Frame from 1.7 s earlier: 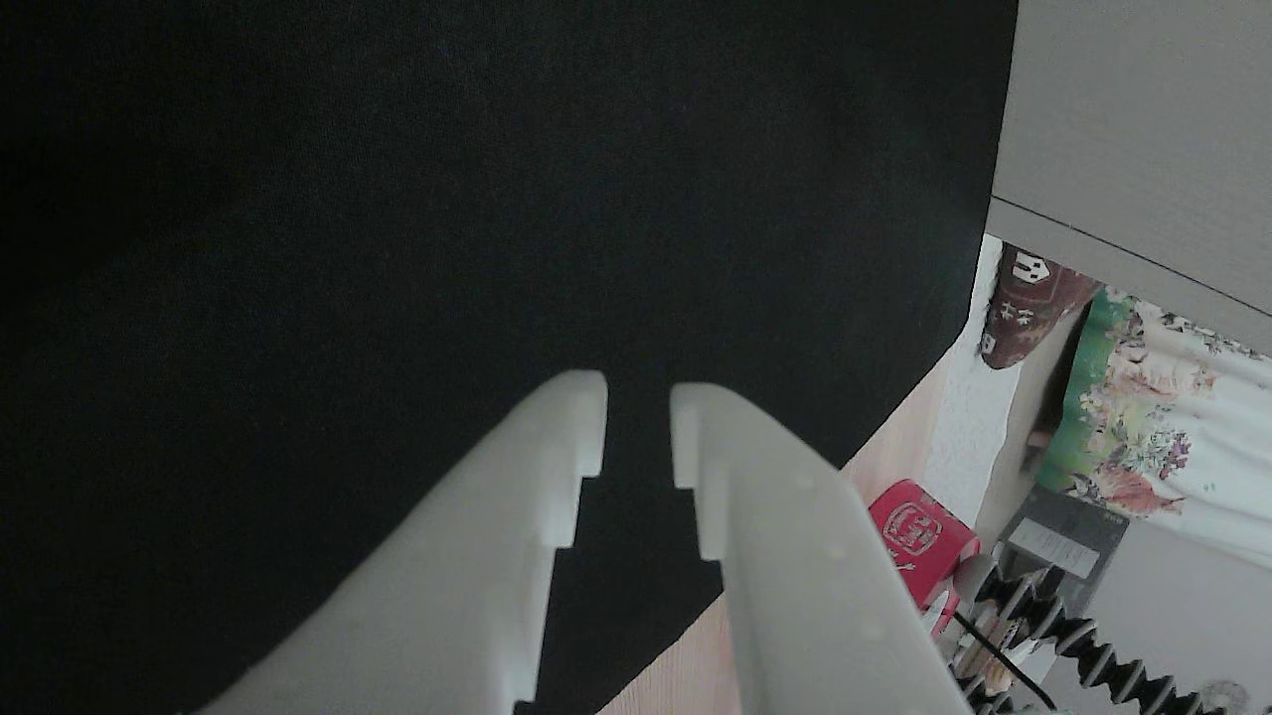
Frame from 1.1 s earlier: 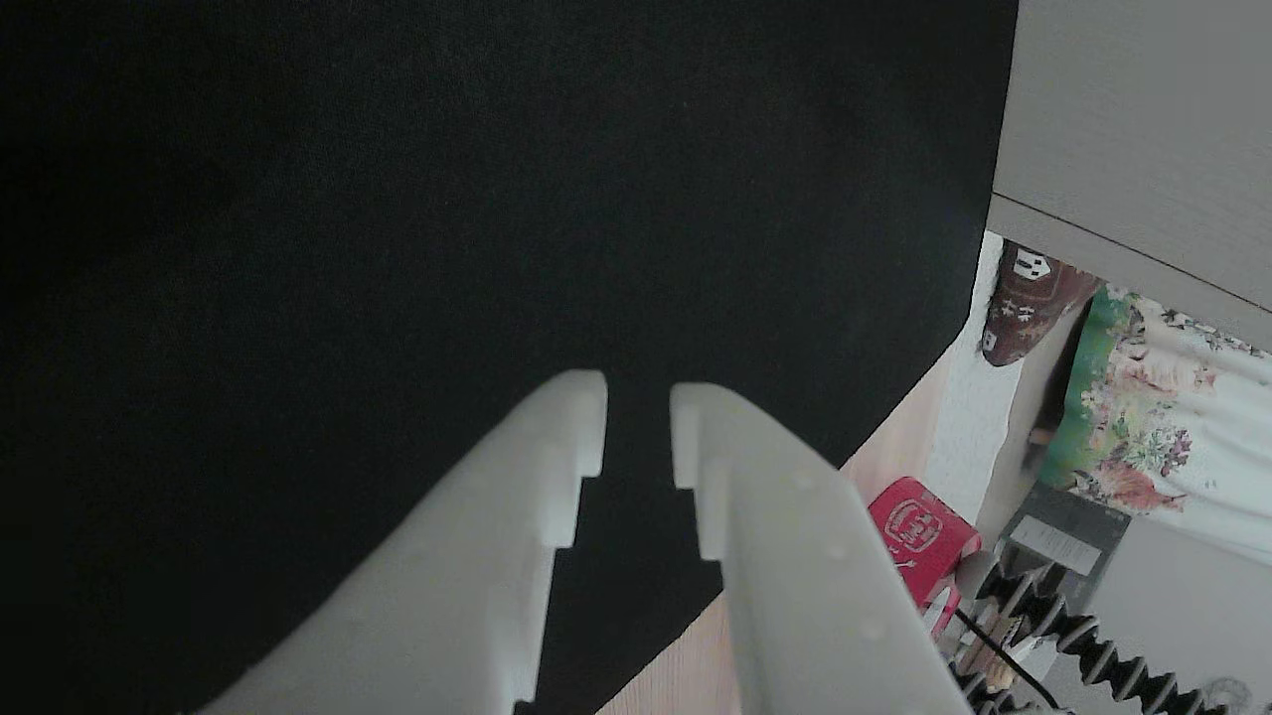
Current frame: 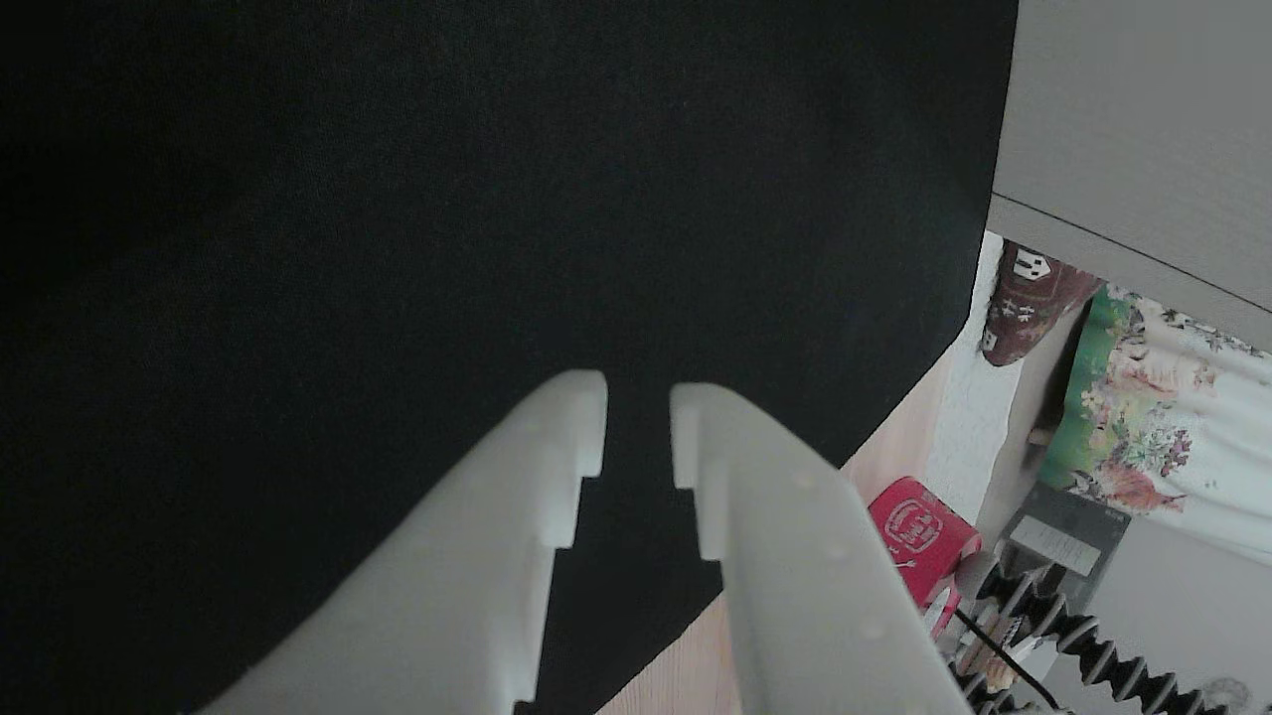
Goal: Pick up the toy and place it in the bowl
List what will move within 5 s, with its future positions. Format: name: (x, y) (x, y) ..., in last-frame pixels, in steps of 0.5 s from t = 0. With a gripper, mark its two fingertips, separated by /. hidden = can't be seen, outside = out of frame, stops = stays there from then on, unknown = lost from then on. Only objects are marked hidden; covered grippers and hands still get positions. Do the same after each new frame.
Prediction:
red toy meat cube: hidden hidden hidden hidden hidden hidden hidden (473, 28) (541, 212) (591, 251) (584, 258)

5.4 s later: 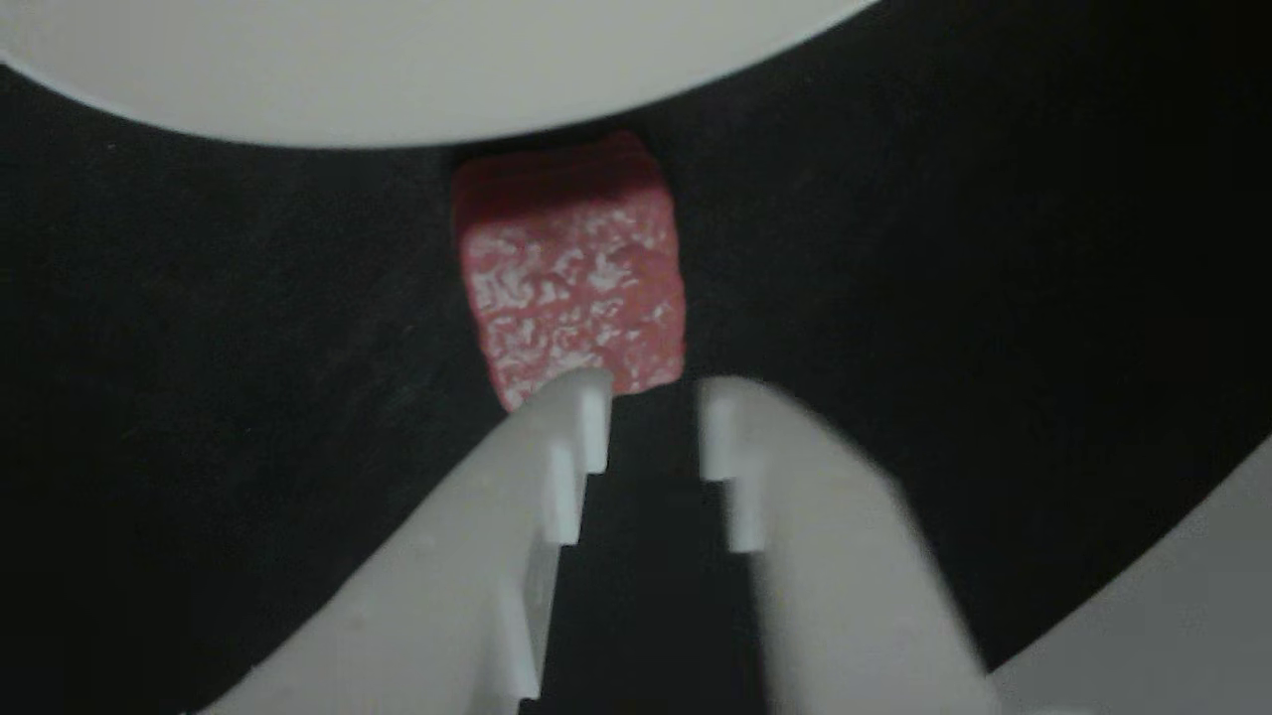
red toy meat cube: (570, 270) (670, 320) (770, 371) (871, 421) (770, 419) (748, 417) (745, 414) (742, 413) (758, 388) (839, 264) (553, 151)
white robot gripper: (598, 371)/(712, 381) (598, 371)/(840, 389) (597, 371)/(969, 396) (596, 371)/(1097, 403) (591, 370)/(933, 392) (589, 371)/(899, 389) (588, 369)/(896, 389) (587, 368)/(894, 389) (587, 370)/(910, 389) (592, 371)/(1000, 389) (591, 377)/(717, 383)

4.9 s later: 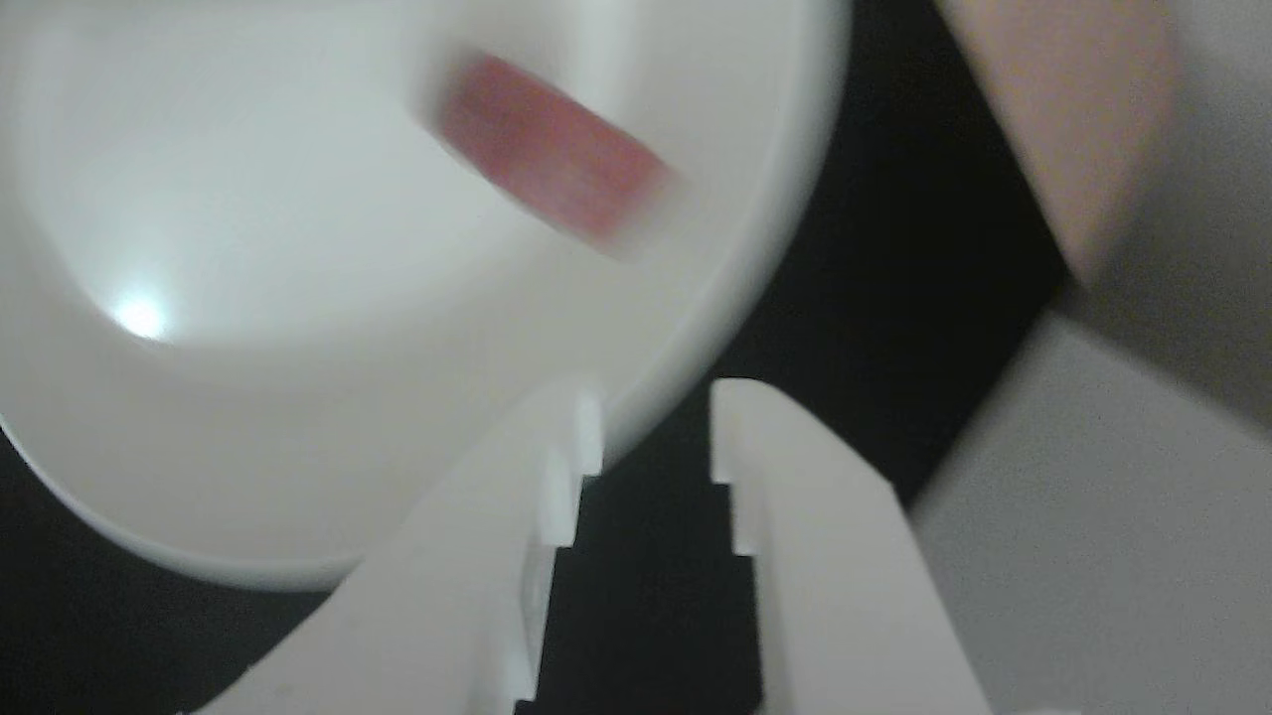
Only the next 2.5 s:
white robot gripper: (590, 377)/(723, 381) (592, 376)/(692, 388) (592, 375)/(684, 389) stops

